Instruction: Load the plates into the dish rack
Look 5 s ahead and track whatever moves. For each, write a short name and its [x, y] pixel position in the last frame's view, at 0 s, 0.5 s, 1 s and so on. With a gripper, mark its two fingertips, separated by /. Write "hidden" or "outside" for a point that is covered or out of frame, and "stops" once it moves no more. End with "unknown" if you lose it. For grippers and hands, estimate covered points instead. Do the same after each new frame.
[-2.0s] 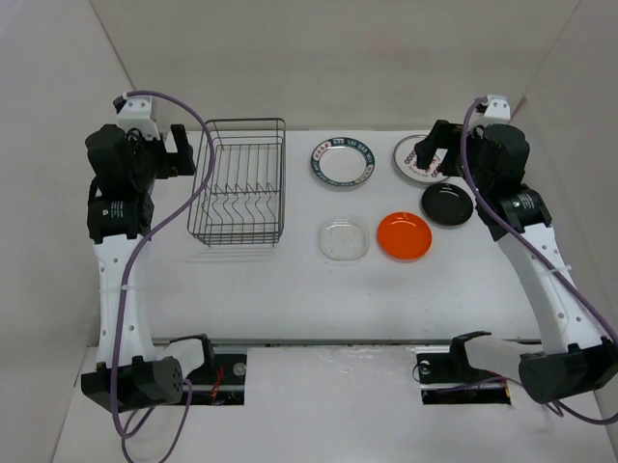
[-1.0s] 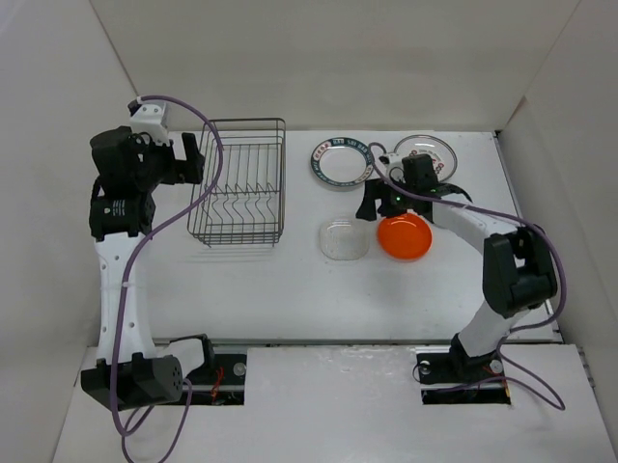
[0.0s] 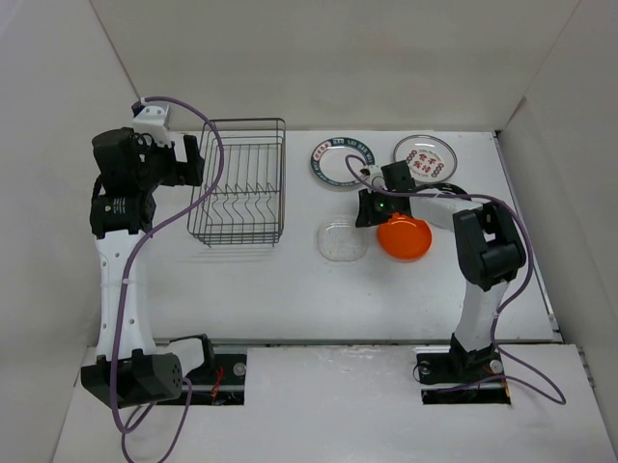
clear glass plate: [343, 239] [340, 237] [338, 189] [313, 187] [299, 180] [252, 158] [193, 168] [192, 183] [195, 184] [198, 186] [199, 188]
robot's left gripper: [162, 153]/[203, 159] [160, 154]/[201, 160] [199, 148]/[233, 160] [265, 157]/[283, 176] [278, 170]/[280, 173] [231, 150]/[233, 150] [171, 167]/[173, 167] [171, 179]/[173, 179] [177, 182]/[179, 182] stops
robot's right gripper: [356, 225]/[360, 224] [359, 225]/[359, 225] [363, 176]/[363, 176] [339, 173]/[339, 173] [326, 165]/[326, 165] [318, 164]/[347, 158] [330, 171]/[362, 166] [332, 175]/[363, 171] stops

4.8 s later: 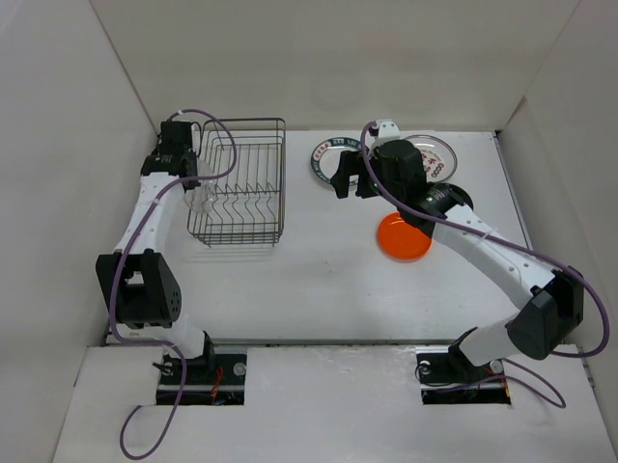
clear glass plate: [199, 187] [200, 189] [203, 194] [208, 199] stops
orange plate: [404, 235] [404, 235] [404, 235] [404, 235] [404, 235] [404, 235] [401, 234] [400, 233] [396, 231] [396, 229] [360, 212]
robot's left gripper: [181, 184]/[183, 184] [181, 185]/[183, 185] [185, 189]/[187, 189] [172, 185]/[209, 185] [166, 158]/[208, 158] [185, 154]/[225, 160] [186, 151]/[226, 157] [188, 152]/[228, 158] [188, 152]/[227, 159] [188, 152]/[228, 159] [243, 150]/[273, 166]
robot's right gripper: [332, 179]/[364, 174] [332, 179]/[364, 174] [332, 179]/[364, 174] [337, 186]/[368, 183] [407, 230]/[432, 244] [412, 232]/[433, 248] [412, 232]/[431, 244] [417, 237]/[427, 244] [421, 243]/[424, 245] [420, 235]/[420, 235] [397, 208]/[397, 208]

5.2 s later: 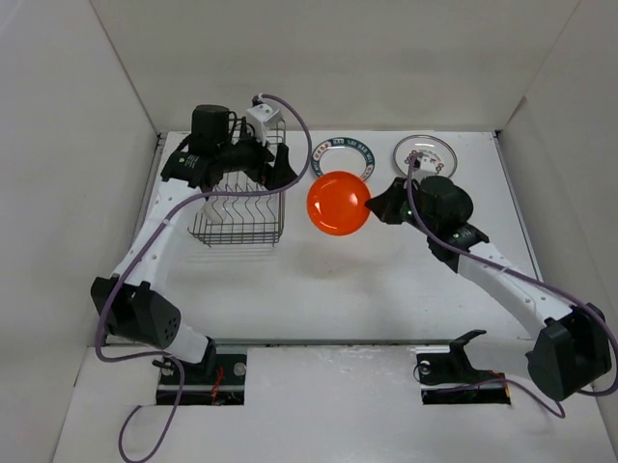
orange plate: [339, 203] [320, 192] [310, 183] [229, 151] [207, 168] [213, 173] [216, 185] [220, 194] stops
robot's left gripper: [275, 157]/[298, 177] [294, 172]/[305, 186] [293, 173]/[294, 174] [206, 145]/[208, 145] [188, 163]/[191, 163] [198, 169]/[201, 169] [202, 182]/[204, 182] [199, 188]/[216, 189] [190, 159]/[229, 161] [200, 152]/[238, 157] [197, 150]/[236, 155]
robot's right gripper: [368, 201]/[368, 201] [348, 188]/[348, 188] [330, 188]/[352, 182] [336, 189]/[362, 188] [336, 194]/[363, 193] [337, 194]/[364, 194] [338, 194]/[365, 194] [338, 195]/[365, 195] [434, 186]/[456, 205] [456, 204]/[471, 226] [452, 204]/[463, 221]

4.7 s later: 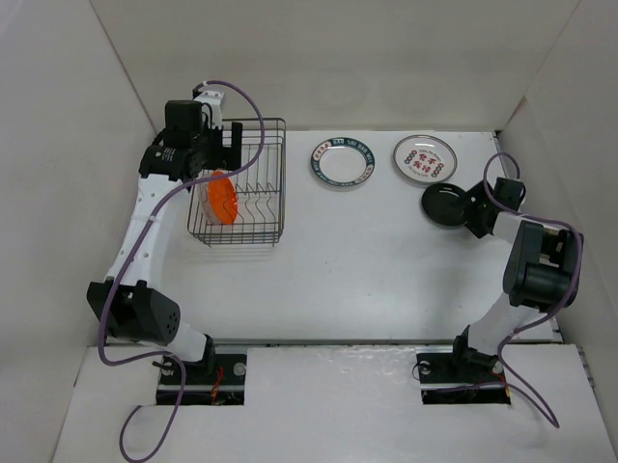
black plate: [447, 205] [441, 201] [434, 199] [391, 185] [346, 173] [312, 163] [268, 155] [227, 165] [224, 176] [228, 190] [232, 196]
robot's left gripper: [199, 152]/[238, 157] [195, 145]/[235, 150] [193, 146]/[232, 150] [226, 135]/[259, 145] [297, 158]/[314, 174] [308, 166]/[309, 168] [245, 145]/[248, 146] [216, 166]/[219, 166] [213, 179]/[216, 179] [214, 184]/[218, 184] [208, 182]/[228, 182]
robot's right gripper: [452, 203]/[466, 223] [452, 209]/[459, 218] [452, 213]/[452, 213] [446, 193]/[446, 193] [371, 173]/[371, 173] [338, 172]/[355, 173] [342, 171]/[366, 174] stops

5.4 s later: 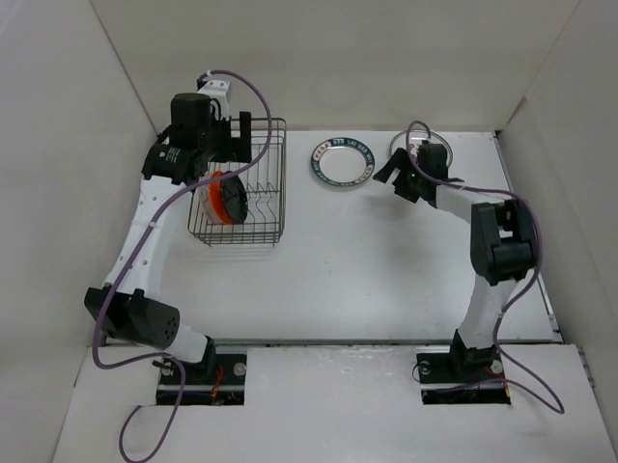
white plate with green rim: [343, 162] [343, 162] [343, 162] [340, 161] [337, 155] [333, 148] [306, 172] [265, 165] [220, 151] [221, 162] [230, 168]
robot's left gripper: [209, 143]/[248, 146] [220, 147]/[257, 155] [218, 147]/[255, 155] [220, 149]/[256, 158] [223, 156]/[258, 166] [262, 148]/[288, 164] [275, 153]/[294, 165] [278, 158]/[279, 159] [198, 139]/[201, 139] [196, 153]/[198, 153] [210, 156]/[212, 156]
robot's right gripper: [374, 177]/[393, 190] [362, 171]/[377, 183] [363, 173]/[372, 182] [364, 178]/[365, 178] [367, 182]/[367, 182] [364, 160]/[364, 160] [337, 175]/[337, 175] [322, 178]/[338, 174] [331, 180]/[351, 179] [333, 183]/[354, 183] [336, 185]/[358, 185]

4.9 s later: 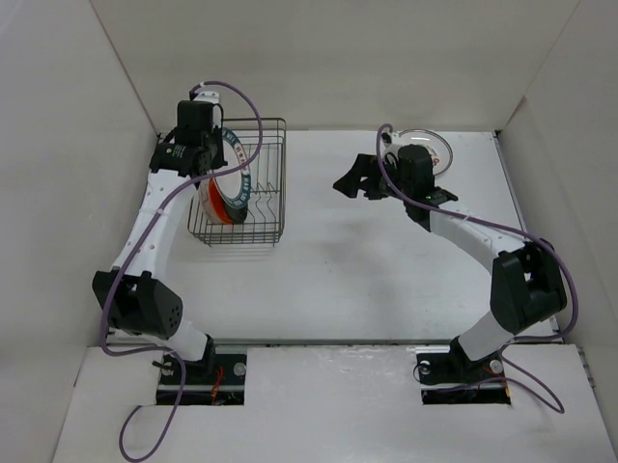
white plate with green rim: [230, 168] [231, 171] [239, 178] [243, 182] [245, 183] [251, 190] stops
white plate with red characters: [421, 153] [421, 153] [421, 153] [421, 153] [421, 153] [421, 153] [421, 153] [421, 153] [416, 156] [398, 166] [337, 141]
robot's left gripper: [211, 156]/[214, 156] [213, 159]/[215, 159] [223, 165]/[226, 165] [218, 163]/[239, 164] [231, 163]/[242, 164] [223, 162]/[249, 164] [209, 141]/[248, 149] [210, 146]/[248, 156] [210, 147]/[248, 157] [239, 141]/[272, 155] [284, 143]/[311, 157]
robot's right gripper: [335, 184]/[356, 184] [339, 184]/[361, 185] [342, 183]/[363, 184] [357, 180]/[378, 184] [366, 182]/[388, 187] [376, 182]/[397, 189] [430, 176]/[445, 195] [430, 164]/[437, 177] [434, 176]/[434, 176] [422, 183]/[422, 183] [361, 157]/[361, 157]

